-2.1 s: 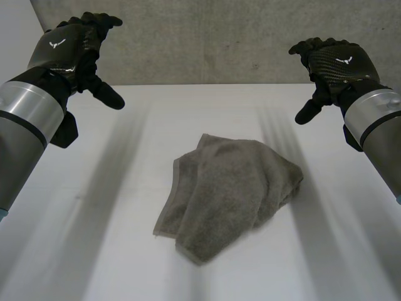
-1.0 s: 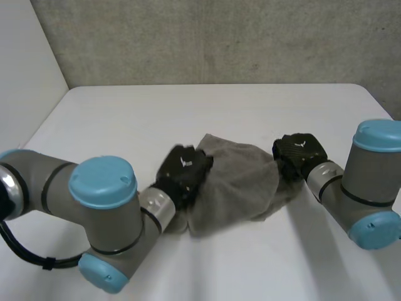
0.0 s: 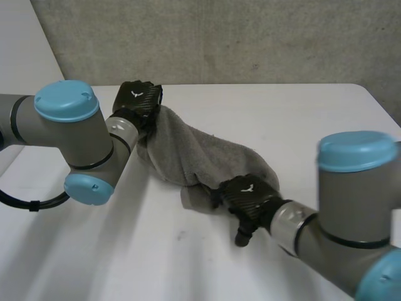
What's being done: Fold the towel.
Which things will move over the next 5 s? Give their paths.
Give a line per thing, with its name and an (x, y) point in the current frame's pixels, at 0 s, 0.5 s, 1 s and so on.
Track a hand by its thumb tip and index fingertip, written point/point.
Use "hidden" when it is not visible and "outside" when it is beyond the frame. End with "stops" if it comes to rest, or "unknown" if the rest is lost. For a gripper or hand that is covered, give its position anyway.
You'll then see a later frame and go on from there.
grey towel: (204, 161) (194, 157) (194, 161) (194, 159) (203, 150) (197, 200) (177, 186) (179, 188) (182, 189) (197, 189) (206, 190)
left hand: (150, 125)/(160, 100) (137, 131)/(147, 108) (138, 135)/(148, 113) (135, 130)/(146, 108) (137, 129)/(146, 99) (132, 159)/(140, 136) (107, 149)/(114, 124) (109, 165)/(116, 126) (111, 181)/(119, 128) (124, 174)/(134, 143) (155, 178)/(168, 154)
right hand: (241, 243)/(214, 204) (244, 178)/(227, 132) (243, 182)/(224, 149) (239, 163)/(228, 145) (288, 103)/(271, 87) (285, 174)/(266, 143) (280, 210)/(256, 171) (266, 208)/(246, 176) (253, 206)/(236, 181) (303, 174)/(289, 156) (313, 175)/(298, 158)

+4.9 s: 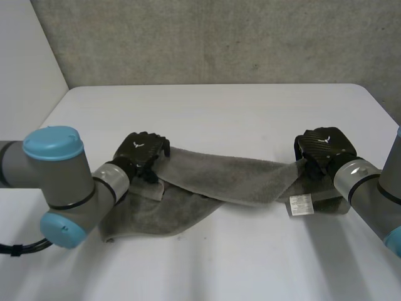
grey towel: (206, 190) (206, 189) (206, 189) (204, 178) (211, 175) (219, 172) (226, 170) (229, 170) (232, 166) (231, 167) (232, 171)
left hand: (154, 180)/(168, 155) (157, 172)/(170, 149) (154, 179)/(167, 154) (151, 149)/(160, 129) (152, 148)/(161, 130) (153, 154)/(164, 137) (154, 160)/(167, 145) (152, 154)/(163, 140) (149, 156)/(160, 142) (147, 159)/(157, 147) (148, 161)/(157, 149)
right hand: (313, 176)/(298, 159) (313, 172)/(298, 156) (311, 174)/(298, 158) (307, 146)/(294, 129) (301, 165)/(284, 136) (295, 197)/(273, 152) (288, 228)/(262, 169) (286, 232)/(267, 177) (328, 208)/(316, 154) (323, 219)/(310, 187) (331, 228)/(317, 197)

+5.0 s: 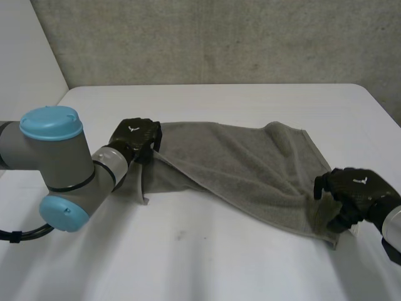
grey towel: (232, 171) (229, 170) (226, 170) (224, 169) (225, 166) (223, 160) (223, 123) (223, 87) (222, 122) (221, 161) (222, 165)
left hand: (148, 161)/(157, 149) (150, 168)/(160, 155) (153, 176)/(162, 161) (154, 187)/(163, 168) (148, 206)/(157, 181) (132, 213)/(140, 192) outside outside (124, 187)/(138, 169) (123, 203)/(137, 180) (111, 219)/(126, 192)
right hand: (331, 228)/(317, 197) (340, 218)/(326, 190) (349, 208)/(335, 183) (360, 197)/(345, 175) (372, 184)/(358, 164) (372, 184)/(358, 164) outside outside (340, 175)/(323, 160) (351, 184)/(335, 167) (363, 193)/(347, 176)

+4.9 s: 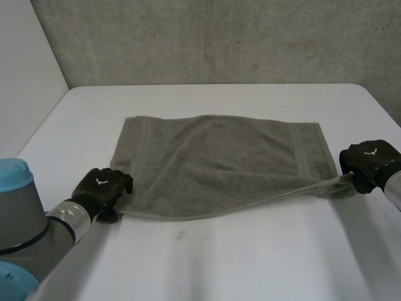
grey towel: (221, 164) (224, 166) (238, 193) (234, 174) (232, 173) (232, 174) (270, 181) (262, 184) (240, 184) (230, 184) (218, 185)
left hand: (114, 219)/(130, 191) (98, 216)/(113, 194) (85, 221)/(112, 188) (121, 158)/(140, 130) (123, 177)/(147, 130) (124, 189)/(147, 134) (124, 189)/(145, 132) (125, 183)/(144, 124) (128, 176)/(145, 115) (154, 172)/(173, 109) (156, 169)/(175, 105)
right hand: (361, 190)/(345, 172) (370, 206)/(352, 188) (395, 209)/(378, 193) (359, 160)/(342, 129) (356, 187)/(332, 141) (362, 199)/(343, 176) outside outside (265, 196)/(236, 144) (289, 212)/(269, 179) (263, 192)/(248, 163)

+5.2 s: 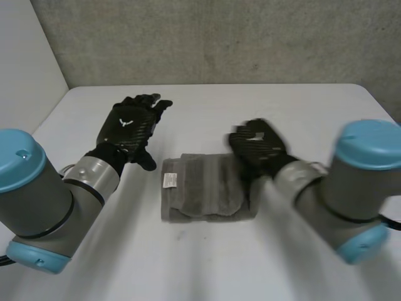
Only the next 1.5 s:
grey towel: (213, 185) (207, 186) (201, 186) (198, 187)
left hand: (153, 167)/(172, 103) (159, 188)/(173, 127) (165, 209)/(174, 152) (169, 221)/(174, 167)
right hand: (247, 179)/(232, 149) (242, 191)/(226, 154) (237, 203)/(219, 158) (234, 211)/(216, 161)

